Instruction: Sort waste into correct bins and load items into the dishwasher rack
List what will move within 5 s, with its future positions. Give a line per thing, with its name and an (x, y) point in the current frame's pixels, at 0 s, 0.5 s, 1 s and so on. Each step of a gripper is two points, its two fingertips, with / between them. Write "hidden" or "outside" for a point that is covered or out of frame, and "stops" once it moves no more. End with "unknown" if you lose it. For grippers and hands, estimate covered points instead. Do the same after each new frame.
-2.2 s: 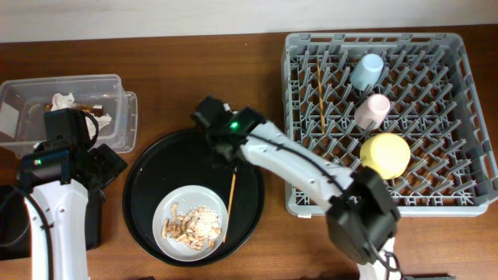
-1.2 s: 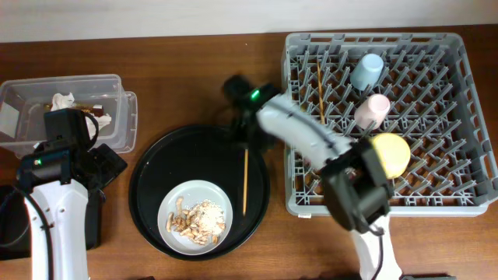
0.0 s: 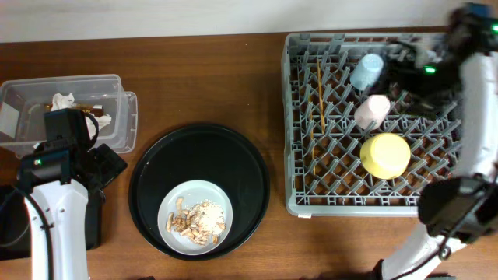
light grey plate: (195, 217) (195, 217) (195, 217) (195, 217) (195, 217) (194, 216) (183, 209) (152, 200) (108, 200) (65, 199) (33, 201)
food scraps: (197, 222) (197, 222) (197, 222) (197, 222) (197, 222) (196, 221) (187, 216) (157, 212) (117, 218) (76, 225) (56, 233)
robot's left gripper: (74, 197)/(108, 165) (74, 197)/(108, 165) (74, 197)/(108, 165) (106, 197)/(136, 164) (199, 200)/(221, 189) (218, 194)/(232, 188) (216, 198)/(216, 198) (168, 162)/(168, 162) (87, 150)/(87, 150) (41, 158)/(41, 158) (4, 175)/(4, 175)
robot's right gripper: (372, 92)/(405, 111) (395, 92)/(426, 115) stops

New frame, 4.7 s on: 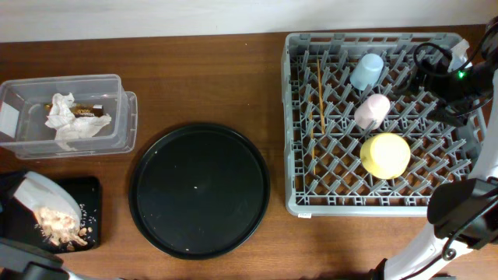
light grey plate: (47, 199) (34, 198) (67, 185) (151, 174) (222, 178) (222, 178) (222, 178) (222, 178) (223, 177) (225, 175) (226, 174)
robot's left gripper: (24, 169)/(24, 169) (1, 172)/(1, 172) (15, 171)/(15, 171) (193, 141)/(193, 141) (213, 179)/(244, 176) (35, 208)/(67, 163) stops
robot's right gripper: (395, 92)/(426, 115) (395, 92)/(426, 115) (395, 92)/(426, 115) (395, 92)/(426, 115) (395, 92)/(426, 115) (357, 92)/(382, 107) (181, 161)/(209, 143) (179, 202)/(193, 192) (195, 198)/(198, 196) (224, 145)/(250, 137) (256, 165)/(273, 161)

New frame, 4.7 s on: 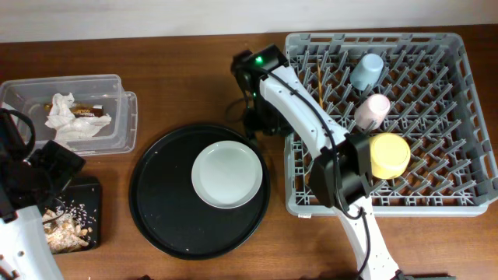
light grey plate: (226, 174) (226, 174) (226, 174) (221, 176) (215, 178) (213, 178) (213, 175) (274, 93) (320, 48) (323, 46) (308, 58)
robot's right gripper: (258, 147)/(282, 142) (238, 177)/(255, 171) (207, 179)/(212, 176) (182, 192)/(183, 192) (237, 155)/(252, 151) (245, 169)/(256, 167) (244, 169)/(250, 168) (299, 84)/(300, 84) (395, 51)/(395, 51) (354, 55)/(354, 55) (345, 58)/(345, 58)

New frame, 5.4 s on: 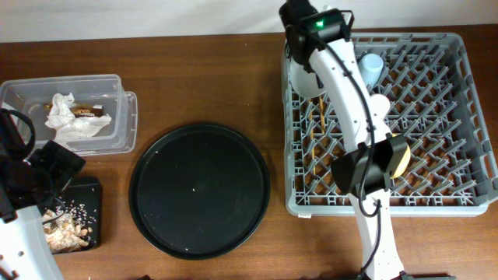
robot's left gripper: (35, 208)/(67, 163) (35, 208)/(67, 163) (34, 208)/(66, 163) (35, 208)/(67, 163) (34, 208)/(66, 162) (34, 208)/(66, 162) (34, 208)/(66, 162) (33, 208)/(65, 162) (93, 197)/(126, 168) (118, 200)/(152, 184) (121, 177)/(165, 177)
robot's right gripper: (342, 63)/(342, 63) (304, 34)/(354, 39) (359, 131)/(418, 122) (374, 150)/(432, 146) (348, 173)/(386, 169) (347, 167)/(384, 163) (351, 170)/(391, 168) stops

